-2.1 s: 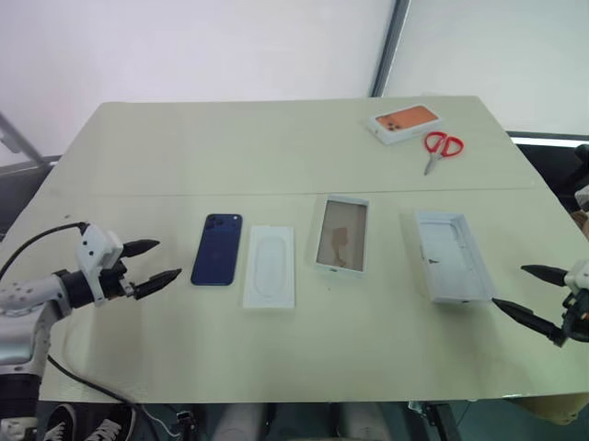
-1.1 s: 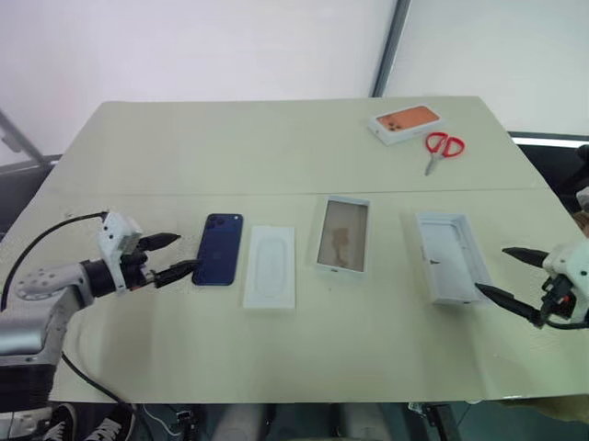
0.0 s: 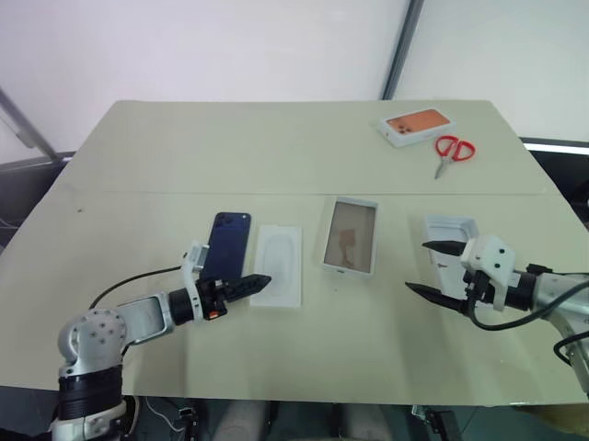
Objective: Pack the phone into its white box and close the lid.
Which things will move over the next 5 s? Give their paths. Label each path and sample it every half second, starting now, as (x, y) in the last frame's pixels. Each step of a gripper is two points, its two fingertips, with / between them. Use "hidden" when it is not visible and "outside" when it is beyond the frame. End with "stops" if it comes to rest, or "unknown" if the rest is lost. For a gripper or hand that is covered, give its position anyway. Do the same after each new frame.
white insert tray: (277, 266) (280, 267) (286, 262) (270, 232) (268, 230) (285, 234) (299, 239) (324, 255) (333, 252) stops
white box base with brown interior: (351, 237) (349, 237) (349, 237) (346, 237) (346, 241) (331, 265) stops
left gripper: (265, 282)/(272, 278) (271, 290)/(274, 289) (271, 289)/(273, 287) (256, 259)/(258, 257) (253, 257)/(255, 255) (265, 265)/(268, 263) (279, 266)/(282, 265) (303, 281)/(306, 279) (314, 278)/(318, 276) (315, 278)/(320, 275) (313, 268)/(322, 264)
right gripper: (421, 244)/(404, 283) (415, 241)/(398, 279) (415, 239)/(396, 277) (352, 251)/(340, 281) (339, 272)/(334, 277) (324, 304)/(322, 310) (361, 252)/(354, 277) (396, 244)/(386, 266) (395, 248)/(385, 269) (396, 247)/(385, 268) (393, 241)/(383, 262)

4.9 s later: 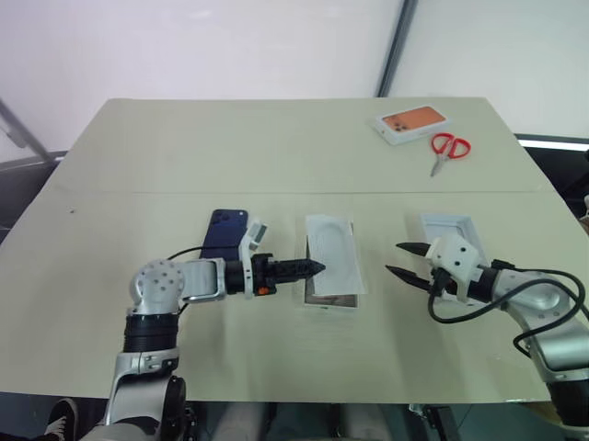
left gripper: (316, 271)/(326, 266) (300, 257)/(307, 254) (259, 220)/(277, 229) (256, 221)/(275, 241) (260, 220)/(280, 240) (258, 218)/(278, 238) (258, 218)/(279, 238) (258, 218)/(279, 239) (259, 219)/(280, 239) (239, 220)/(260, 236) (215, 218)/(236, 230)
right gripper: (395, 244)/(385, 266) (386, 228)/(375, 248) (350, 235)/(348, 240) (336, 261)/(335, 264) (322, 275)/(321, 277) (304, 268)/(303, 271) (309, 261)/(308, 264) (314, 254)/(313, 257) (325, 248)/(324, 251) (325, 232)/(324, 235) (309, 216)/(308, 219)

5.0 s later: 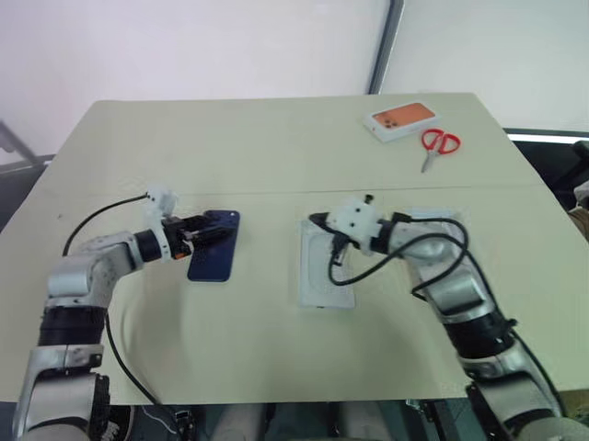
dark blue phone: (214, 245) (217, 248) (219, 250) (225, 245) (226, 246) (227, 250) (236, 240) (245, 229) (252, 230) (255, 229) (257, 230)
white insert tray: (327, 263) (324, 263) (322, 264) (328, 266) (327, 266) (327, 266) (327, 264) (328, 263) (327, 263) (318, 261) (300, 260)
white box base with brown interior: (327, 265) (324, 265) (322, 265) (328, 267) (327, 267) (327, 267) (327, 266) (328, 265) (327, 265) (318, 263) (300, 262)
left gripper: (215, 218)/(236, 230) (211, 232)/(229, 236) (207, 247)/(223, 243) (230, 252)/(247, 246) (230, 258)/(237, 256) (233, 262)/(237, 260) (243, 252)/(247, 249) (254, 241)/(257, 239) (261, 242)/(264, 239) (263, 241)/(267, 239) (266, 242)/(270, 239)
right gripper: (309, 216)/(308, 219) (278, 231)/(277, 234) (247, 247)/(246, 250) (246, 251)/(245, 254) (247, 252)/(246, 255) (248, 253)/(247, 255) (276, 264)/(275, 283) (304, 275)/(304, 311) (319, 290)/(319, 313) (312, 292)/(311, 307) (294, 286)/(291, 309)

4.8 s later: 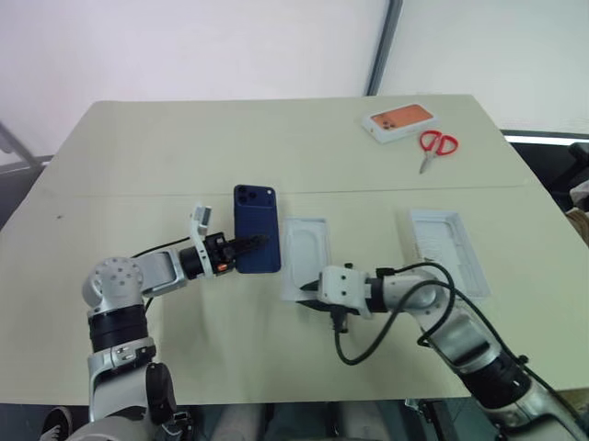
dark blue phone: (257, 229) (258, 232) (279, 247) (284, 255) (285, 260) (289, 260) (289, 262) (290, 264) (290, 264) (292, 264) (318, 266)
white insert tray: (306, 258) (290, 263) (290, 263) (289, 261) (290, 263) (290, 263) hidden hidden hidden hidden hidden
white box base with brown interior: (306, 260) (290, 265) (290, 265) (289, 263) (290, 265) (290, 265) (290, 265) (290, 265) (291, 265) (293, 265) (318, 267)
white box lid with blue phone picture: (447, 255) (450, 256) (450, 256) (451, 256) (449, 255) (449, 255) (450, 256) (450, 256) (451, 256) (454, 257) (460, 261)
left gripper: (266, 241)/(270, 238) (267, 243)/(271, 241) (287, 258)/(291, 256) (296, 257)/(302, 255) (298, 266)/(306, 263) (286, 268)/(298, 266) (278, 268)/(288, 264) (268, 265)/(277, 261) (251, 255)/(260, 258) (250, 257)/(255, 261) (282, 264)/(284, 266)
right gripper: (299, 289)/(296, 301) (287, 281)/(283, 320) (327, 243)/(317, 280) (323, 243)/(313, 279) (323, 242)/(313, 277) (321, 242)/(311, 277) (319, 242)/(310, 277) (317, 241)/(308, 276) (323, 239)/(314, 270) (326, 251)/(321, 264) (348, 263)/(347, 266)

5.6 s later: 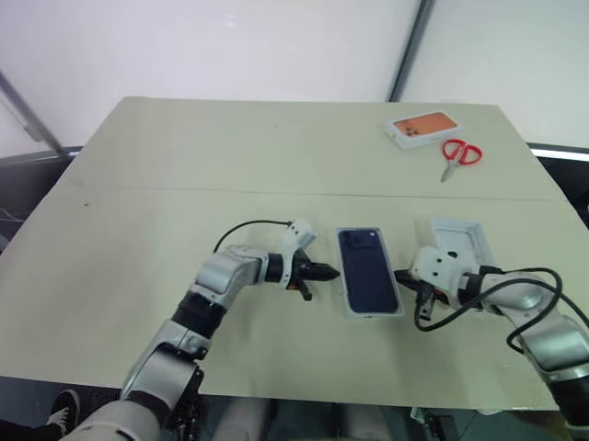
dark blue phone: (368, 271) (381, 272) (381, 271) (380, 271) (378, 270) (376, 269) (374, 269) (372, 269) (370, 268) stops
white box base with brown interior: (368, 272) (382, 274) (382, 273) (380, 273) (379, 272) (377, 271) (375, 271) (373, 271) (371, 270) stops
white box lid with blue phone picture: (470, 266) (472, 267) (468, 264) (465, 263) (463, 261) (460, 260) (434, 248) (392, 227) (351, 207) (326, 238) (324, 258)
left gripper: (339, 272)/(341, 274) (350, 273)/(352, 275) (342, 269)/(344, 271) (301, 231)/(311, 250) (281, 230)/(288, 264) (285, 235)/(292, 274) (285, 231)/(293, 268) (280, 222)/(293, 256) (276, 212)/(293, 244) (279, 219)/(291, 242) (299, 248)/(303, 255)
right gripper: (395, 272)/(394, 275) (412, 277)/(412, 280) (417, 277)/(416, 280) (440, 245)/(419, 265) (452, 248)/(419, 260) (440, 263)/(410, 270) (414, 256)/(395, 258) (379, 238)/(367, 237) (345, 220)/(339, 216) (324, 248)/(319, 244) (323, 263)/(318, 258)

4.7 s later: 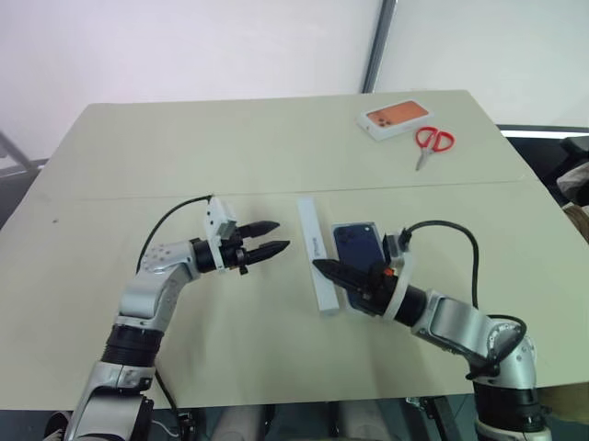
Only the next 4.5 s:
white box base with brown interior: (364, 269) (369, 269) (372, 270) (371, 270) (376, 271) (381, 271) (385, 271) (385, 272) (384, 273) (380, 273)
white box lid with blue phone picture: (318, 255) (329, 259) (348, 260) (364, 266) (370, 266) (377, 266) (384, 267) (385, 268) (384, 269) (380, 270)
left gripper: (281, 223)/(291, 242) (310, 255)/(312, 258) (338, 250)/(340, 252) (356, 249)/(358, 252) (352, 255)/(354, 257) (349, 260)/(350, 262) (350, 260)/(352, 262) (352, 252)/(354, 254) (363, 226)/(364, 229) (345, 248)/(353, 264)
right gripper: (317, 265)/(312, 261) (338, 254)/(332, 249) (396, 223)/(387, 217) (411, 230)/(409, 232) (409, 239)/(407, 241) (407, 248)/(406, 251) (409, 255)/(408, 258) (407, 255)/(406, 258) (393, 230)/(392, 233) (394, 254)/(386, 270)

